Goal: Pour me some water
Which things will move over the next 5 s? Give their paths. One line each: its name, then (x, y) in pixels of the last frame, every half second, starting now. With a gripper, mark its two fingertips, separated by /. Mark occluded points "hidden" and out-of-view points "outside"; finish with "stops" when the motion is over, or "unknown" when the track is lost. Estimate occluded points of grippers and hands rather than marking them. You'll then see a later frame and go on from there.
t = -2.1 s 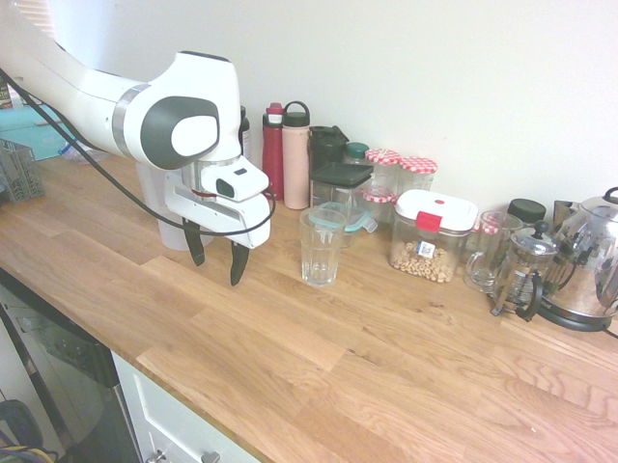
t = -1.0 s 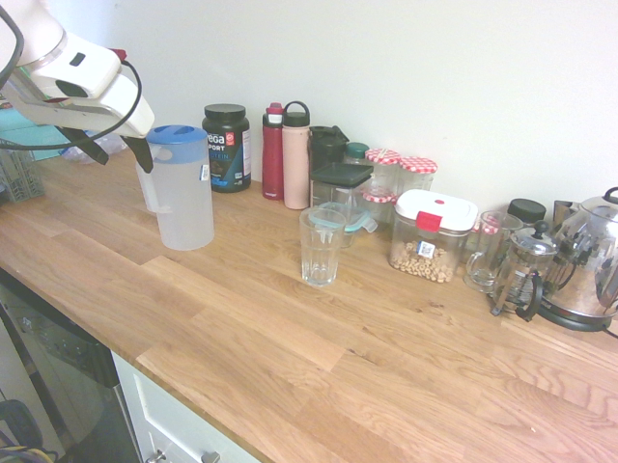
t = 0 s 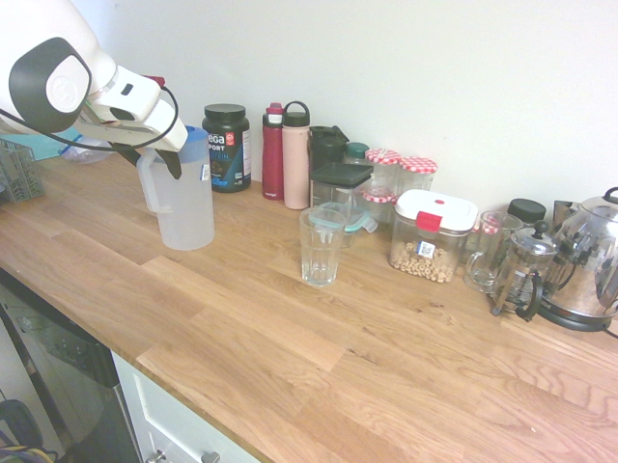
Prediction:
translucent pitcher with blue lid: (180, 187) (184, 186) (181, 183) (174, 180) (199, 191) (239, 209) (279, 227) (328, 231) (359, 231) (373, 230) (377, 240)
gripper: (179, 172)/(144, 166) (171, 171)/(152, 167) (165, 169)/(161, 168) (151, 160)/(147, 159) (130, 167)/(125, 166) (170, 208)/(162, 207) (286, 193)/(278, 192) (358, 186)/(351, 187) (376, 167)/(371, 169) (374, 172)/(369, 174) (373, 181)/(369, 183)

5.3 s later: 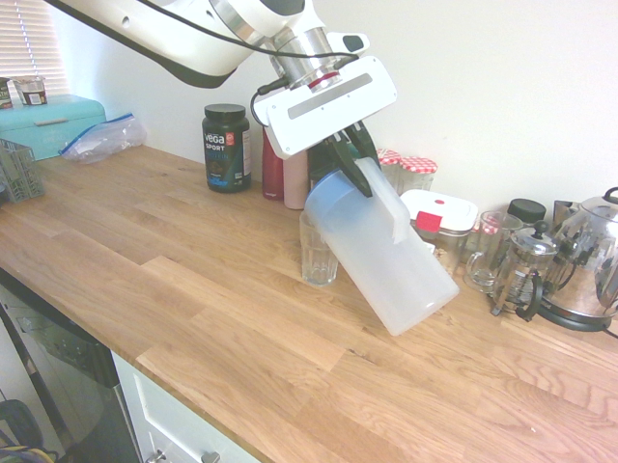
translucent pitcher with blue lid: (379, 245) (377, 230) (380, 221) (400, 249) (369, 250) (257, 206) (158, 165) (153, 158) (172, 173) (182, 181) (189, 186)
gripper: (372, 181)/(368, 184) (379, 178)/(374, 180) (400, 164)/(394, 165) (427, 227)/(420, 226) (364, 229)/(357, 227) (246, 188)/(241, 187) (103, 138)/(98, 138) (134, 142)/(130, 142) (155, 159)/(151, 159) (168, 169)/(165, 169) (171, 172)/(168, 172)

